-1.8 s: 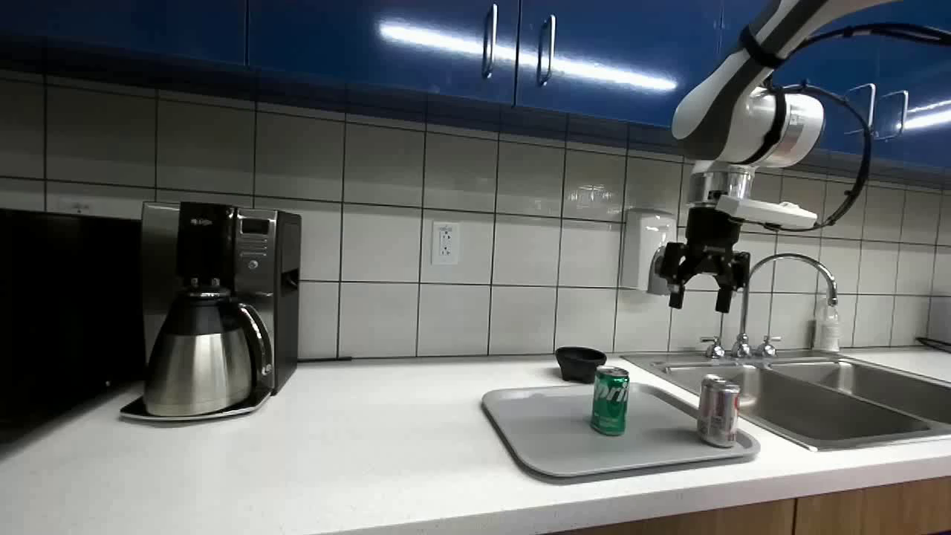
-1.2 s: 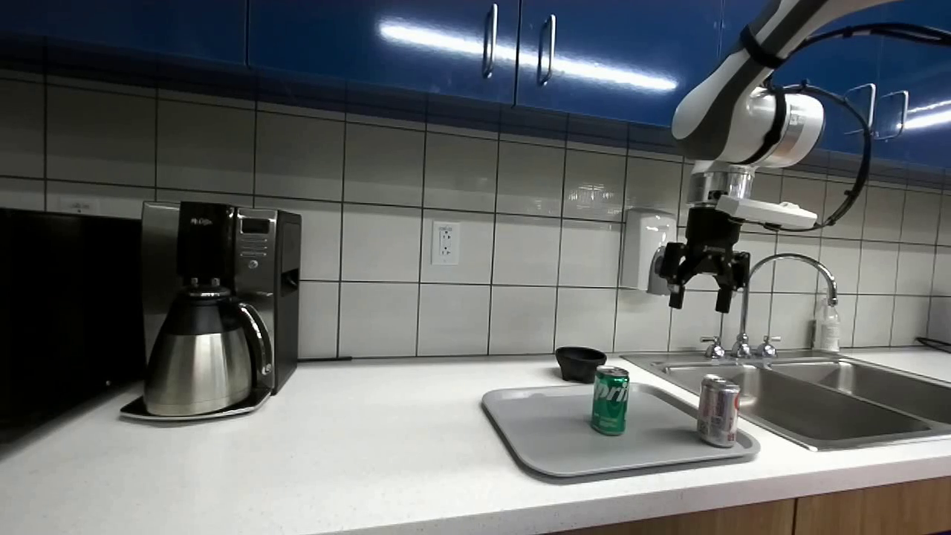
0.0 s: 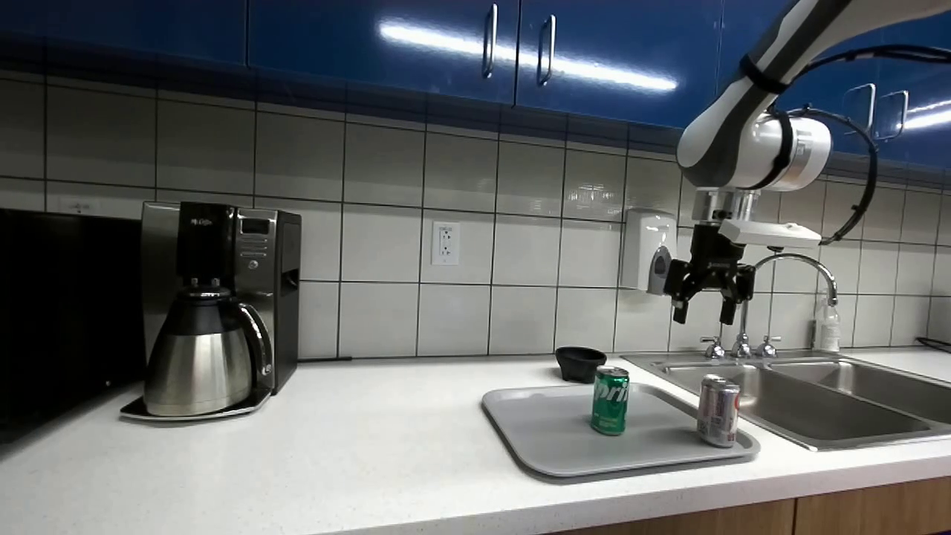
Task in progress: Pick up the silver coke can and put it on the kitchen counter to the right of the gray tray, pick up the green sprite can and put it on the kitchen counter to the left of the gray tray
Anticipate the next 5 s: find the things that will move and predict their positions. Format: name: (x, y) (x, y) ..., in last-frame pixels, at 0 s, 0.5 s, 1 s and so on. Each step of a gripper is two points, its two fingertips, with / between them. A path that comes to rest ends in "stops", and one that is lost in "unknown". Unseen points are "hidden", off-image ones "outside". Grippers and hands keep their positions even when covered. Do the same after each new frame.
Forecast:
silver coke can: (718, 412) (718, 412) (718, 412) (718, 412) (718, 412) (718, 412) (719, 412) (712, 399) (709, 385) (722, 376) (741, 377)
gripper: (723, 322)/(682, 323) (737, 340)/(694, 342) (740, 361)/(696, 363) (742, 381)/(698, 384) (741, 395)/(697, 398) (738, 401)/(699, 404) (732, 405)/(703, 407) (724, 397)/(694, 399) (719, 379)/(689, 381) (733, 369)/(702, 370) (756, 372)/(723, 372)

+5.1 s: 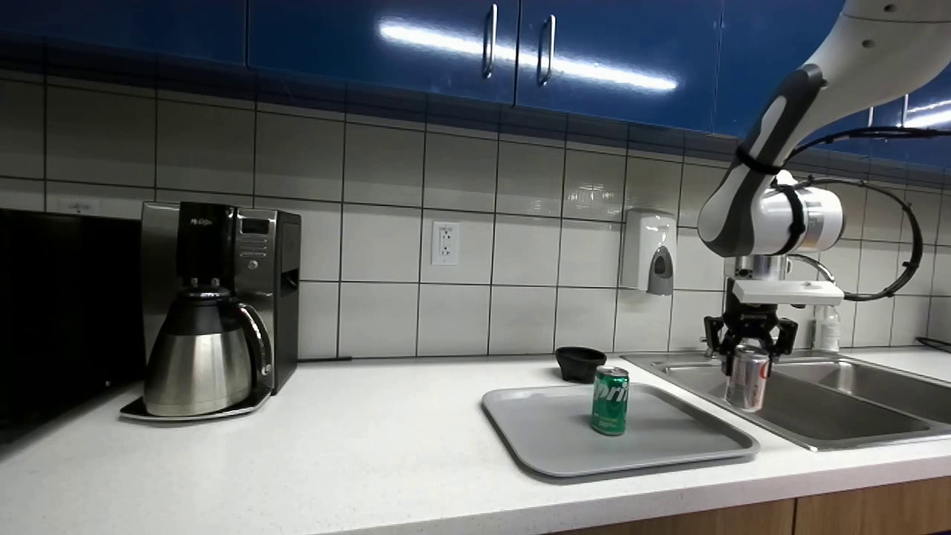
silver coke can: (747, 379) (756, 387) (755, 398) stops
gripper: (762, 374)/(729, 374) (772, 383)/(738, 382) (772, 393)/(738, 393) (772, 397)/(736, 397) (777, 387)/(726, 387) (765, 361)/(717, 361) (736, 343)/(690, 343) (701, 336)/(658, 338) (671, 337)/(633, 340) (648, 338)/(614, 343) (630, 342)/(601, 348)

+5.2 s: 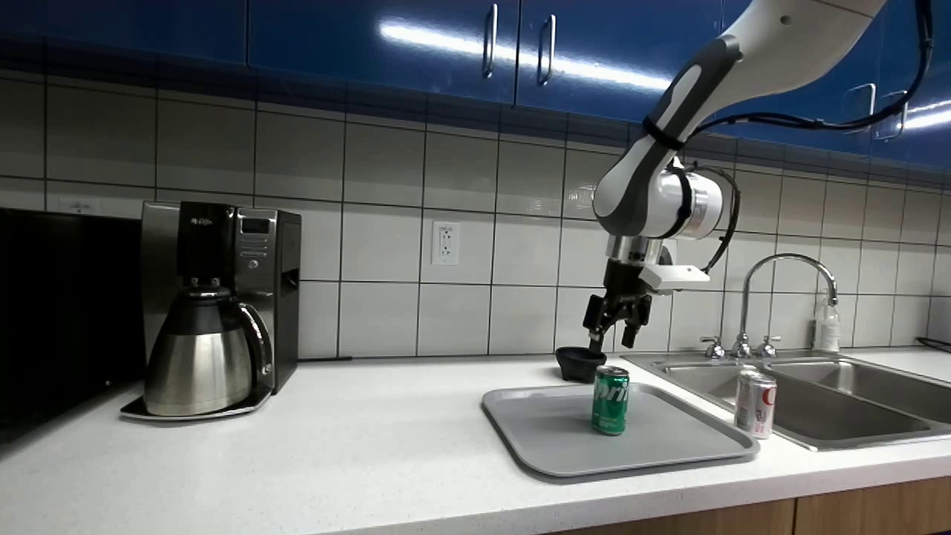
green sprite can: (609, 401) (609, 401) (609, 401) (609, 401) (611, 401) (610, 399) (599, 392) (576, 382) (543, 382) (513, 385) (489, 395)
gripper: (625, 346)/(597, 353) (623, 364)/(596, 373) (623, 380)/(598, 390) (624, 386)/(601, 398) (623, 391)/(603, 402) (620, 394)/(605, 403) (610, 384)/(595, 393) (584, 376)/(568, 385) (552, 376)/(534, 386) (523, 375)/(504, 388) (496, 383)/(477, 398)

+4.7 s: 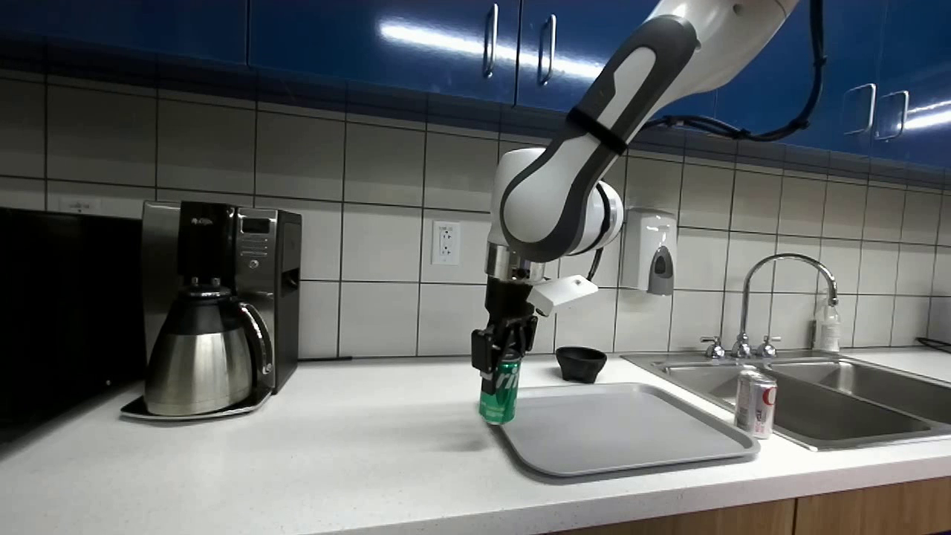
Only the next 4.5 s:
green sprite can: (499, 388) (480, 402) (467, 412) stops
gripper: (509, 378)/(490, 391) (486, 390)/(467, 406) (474, 402)/(454, 419) (472, 385)/(443, 408) (471, 365)/(441, 385) (493, 344)/(464, 361) (542, 339)/(513, 354) (578, 341)/(548, 355) (604, 343)/(573, 356) (625, 352)/(594, 366)

